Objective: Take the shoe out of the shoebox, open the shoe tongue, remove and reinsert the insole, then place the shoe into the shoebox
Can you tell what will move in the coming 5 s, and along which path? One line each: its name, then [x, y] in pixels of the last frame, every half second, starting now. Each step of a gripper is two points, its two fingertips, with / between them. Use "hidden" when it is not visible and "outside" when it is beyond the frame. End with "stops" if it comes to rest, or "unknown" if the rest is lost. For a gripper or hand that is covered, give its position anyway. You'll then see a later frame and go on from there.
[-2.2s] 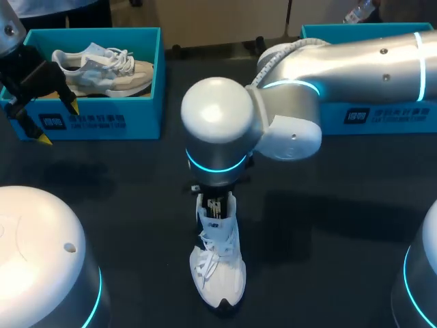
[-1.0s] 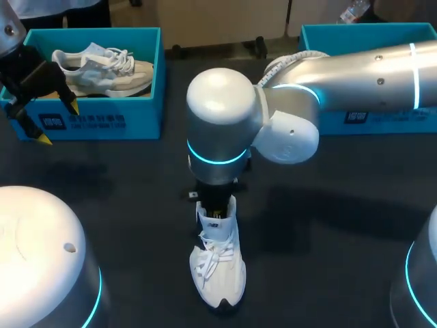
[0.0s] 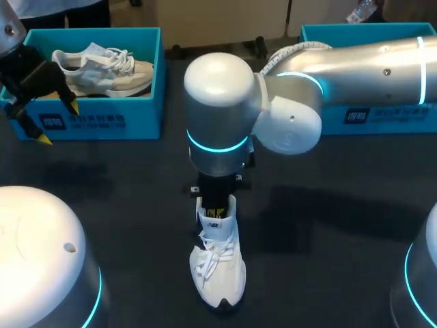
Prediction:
robot's right gripper: [215, 212]/[215, 212] [210, 217]/[227, 217] [199, 216]/[237, 214] [202, 215]/[240, 214] [203, 210]/[242, 209] [204, 218]/[244, 217] [203, 234]/[245, 233] [200, 245]/[234, 243] [212, 229]/[220, 228] [212, 222]/[222, 221] [212, 217]/[222, 217]

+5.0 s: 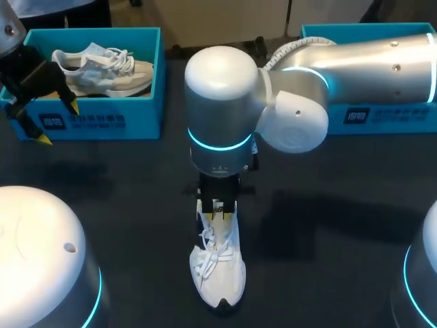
white sneaker: [218, 242] [218, 242] [218, 242] [218, 242] [218, 242] [218, 242] [218, 242] [220, 239] [224, 231] [231, 219] [243, 194]
robot's right gripper: [212, 217]/[222, 217] [200, 197]/[218, 191] [199, 199]/[224, 174] [208, 192]/[215, 163] [213, 193]/[209, 163] [214, 192]/[212, 163] [213, 197]/[212, 169] [215, 194]/[216, 172] [217, 186]/[218, 182] [233, 160]/[233, 155] [234, 136]/[234, 131]

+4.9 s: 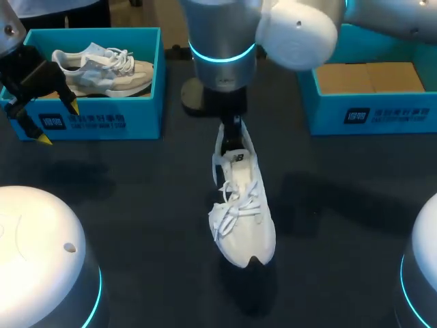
white sneaker: [242, 197] [250, 178] [284, 141] [318, 106] [345, 78] [376, 55] [403, 35] [408, 25] [401, 17] [385, 13] [389, 9]
robot's right gripper: [233, 137]/[233, 132] [244, 117]/[244, 112] [288, 60]/[288, 55] [303, 60]/[302, 55] [325, 26]/[324, 22] outside outside outside outside outside outside

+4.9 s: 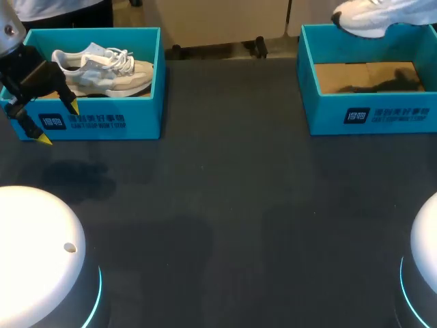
white sneaker: [389, 9] [387, 12] [386, 19] [384, 33] [382, 48] [383, 53] [380, 60] [382, 62] [380, 71] [380, 76] [380, 79]
robot's right gripper: outside outside outside outside outside outside [436, 59]/outside [436, 66]/outside [434, 77]/outside [430, 86]/[435, 86] [433, 87]/outside

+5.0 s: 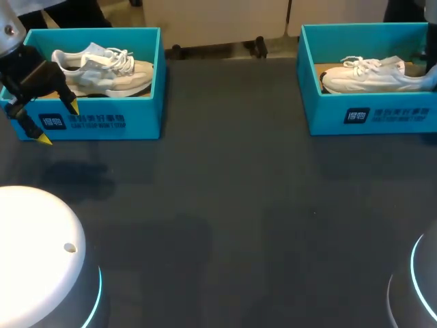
white sneaker: [380, 79] [380, 84] [380, 90] [379, 92] stops
robot's left gripper: [75, 116]/[51, 143] [75, 116]/[51, 143] [74, 116]/[51, 143] [75, 116]/[51, 143] [74, 116]/[51, 143] [75, 116]/[51, 143] [74, 116]/[51, 143] [74, 116]/[51, 143] [74, 116]/[51, 143] [55, 99]/[25, 121] [44, 86]/[7, 96]
robot's right gripper: [433, 87]/outside [433, 90]/outside [432, 96]/[436, 95] [429, 101]/[434, 101] [428, 102]/[433, 102] [417, 96]/outside [422, 75]/outside [425, 59]/outside [412, 66]/outside [414, 69]/outside [414, 69]/outside

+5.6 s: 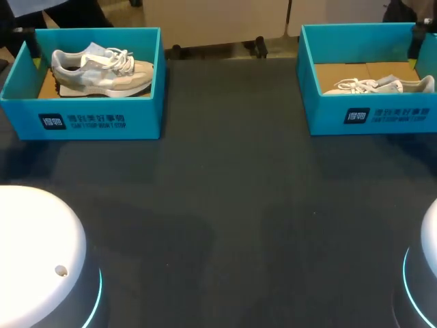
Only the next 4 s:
white sneaker: [102, 72] [102, 72] [102, 72] [102, 72] [102, 72] [102, 72] [103, 71] [100, 66] [84, 40]
robot's left gripper: [37, 66]/[2, 67] [47, 52]/[13, 52] [60, 54]/[29, 54] [71, 58]/[41, 57] [71, 68]/[42, 66] [71, 75]/[47, 74] [61, 77]/[55, 77] [56, 74]/[51, 73] [39, 48]/[33, 48]

